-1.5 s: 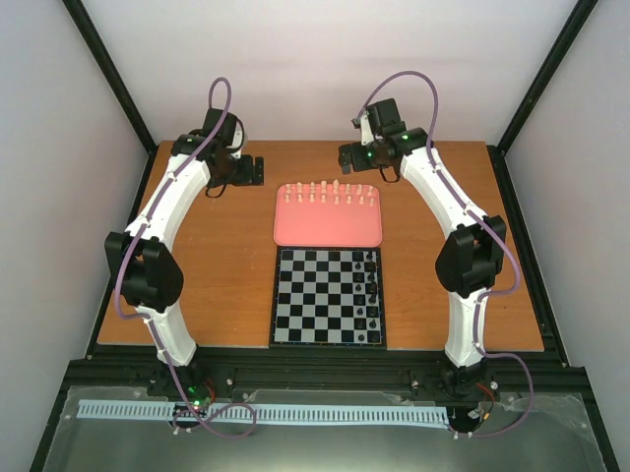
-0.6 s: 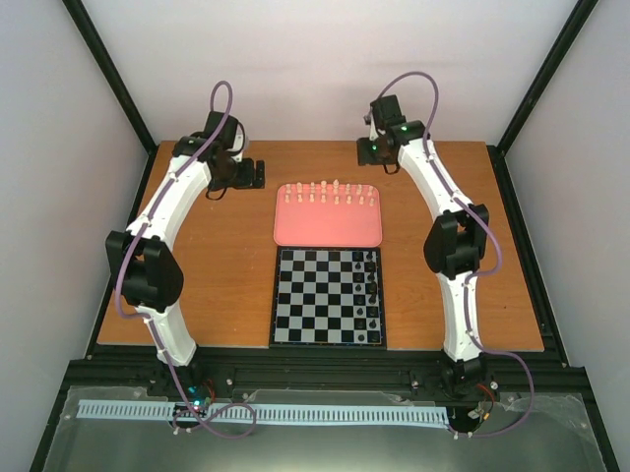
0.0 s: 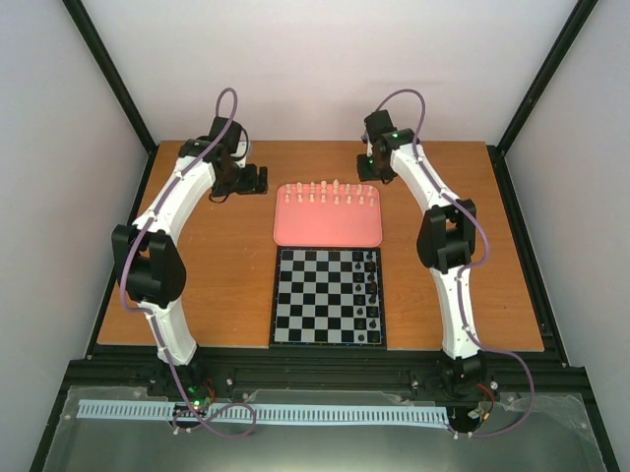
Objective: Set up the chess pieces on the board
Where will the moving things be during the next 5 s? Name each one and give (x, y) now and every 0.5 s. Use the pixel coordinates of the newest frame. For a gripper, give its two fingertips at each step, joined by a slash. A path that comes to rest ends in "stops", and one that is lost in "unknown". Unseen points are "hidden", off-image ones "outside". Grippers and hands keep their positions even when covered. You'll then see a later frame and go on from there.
robot's left gripper: (233, 190)/(267, 189) (234, 192)/(268, 190) (235, 196)/(268, 195) (235, 197)/(268, 195) (233, 197)/(267, 195) (233, 197)/(266, 195) (233, 198)/(266, 196) (227, 209)/(260, 205) (217, 218)/(251, 211) stops
robot's right gripper: (361, 177)/(375, 176) (365, 191)/(374, 191) (369, 201)/(378, 201) (369, 202)/(376, 201) (367, 199)/(375, 199) (368, 203)/(372, 203) (371, 202)/(373, 201) (323, 210)/(325, 209) (303, 242)/(305, 241) (297, 256)/(299, 255) (296, 255)/(298, 254)

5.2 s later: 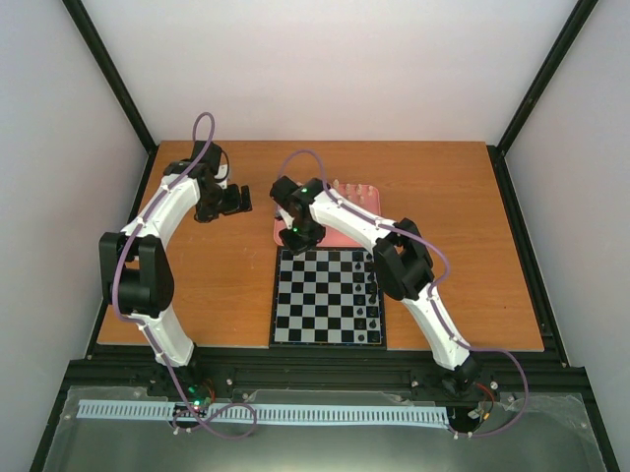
robot's right gripper: (296, 254)/(299, 253) (298, 255)/(300, 254) (294, 258)/(307, 252) (296, 227)/(316, 219) (359, 180)/(378, 180) (362, 186)/(376, 185) (366, 189)/(378, 188) (365, 188)/(376, 188) (367, 191)/(370, 191) (370, 182)/(372, 182) (316, 196)/(319, 196)

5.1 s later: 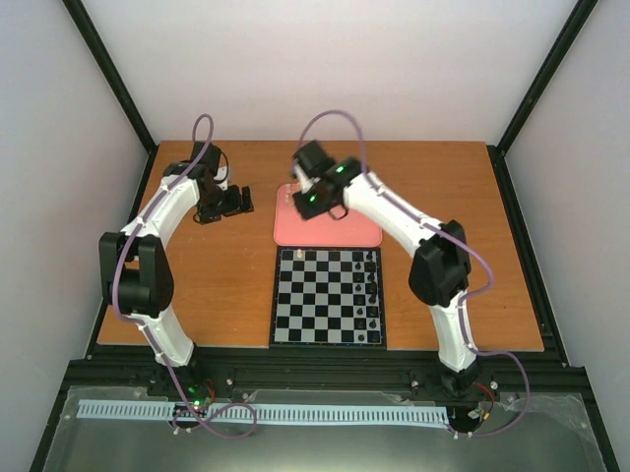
robot's right gripper: (304, 210)/(307, 209) (286, 241)/(289, 240) (283, 250)/(285, 248) (282, 252)/(284, 251) (284, 253)/(286, 252) (279, 257)/(291, 250) (283, 225)/(299, 217) (350, 184)/(367, 182) (352, 195)/(366, 193) (355, 198)/(367, 196) (357, 203)/(366, 202)

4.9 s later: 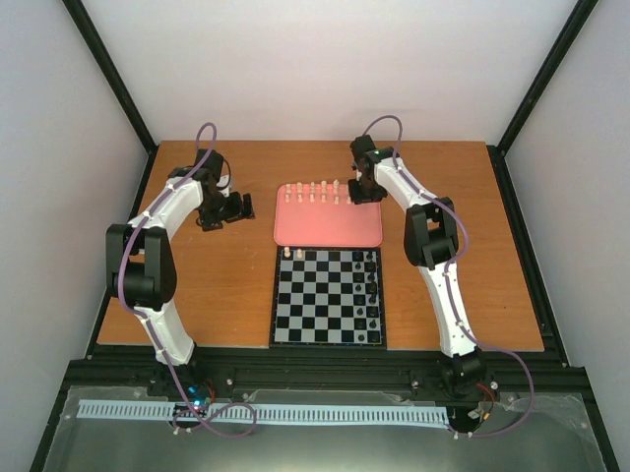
robot's right gripper: (357, 203)/(367, 202) (360, 202)/(363, 202) (349, 203)/(352, 202) (302, 266)/(305, 264) (292, 263)/(295, 261) (295, 263)/(298, 262) (297, 267)/(300, 265) (295, 268)/(303, 264) (300, 239)/(314, 233) (338, 190)/(351, 189) (342, 192)/(355, 191)

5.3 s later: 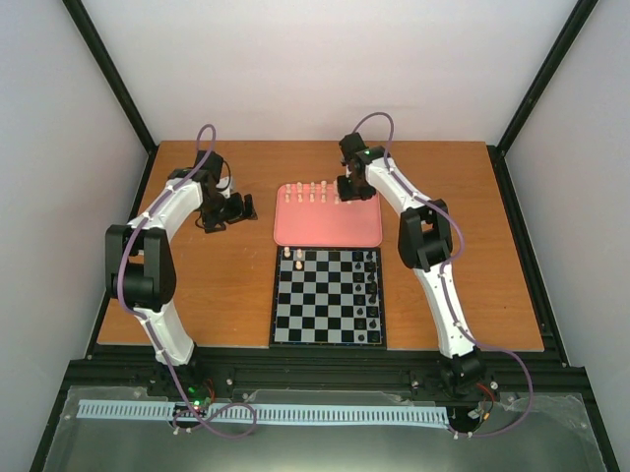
robot's right gripper: (343, 199)/(356, 197) (347, 196)/(355, 195) (346, 198)/(353, 197) (348, 200)/(351, 199) (320, 217)/(323, 216) (305, 273)/(308, 271) (299, 278)/(301, 277) (294, 275)/(296, 274) (296, 276)/(298, 275) (293, 280)/(301, 274) (292, 252)/(308, 243)

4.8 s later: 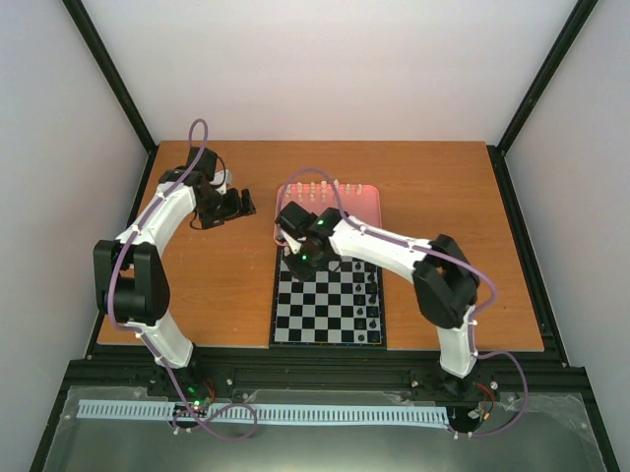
robot's right gripper: (294, 276)/(307, 268) (312, 200)/(329, 196) (341, 186)/(357, 184) (354, 184)/(370, 183) (355, 186)/(366, 186) (357, 187)/(360, 187) (353, 181)/(356, 181) (284, 242)/(286, 240) (275, 255)/(278, 253) (277, 261)/(279, 259) (280, 263)/(282, 261)

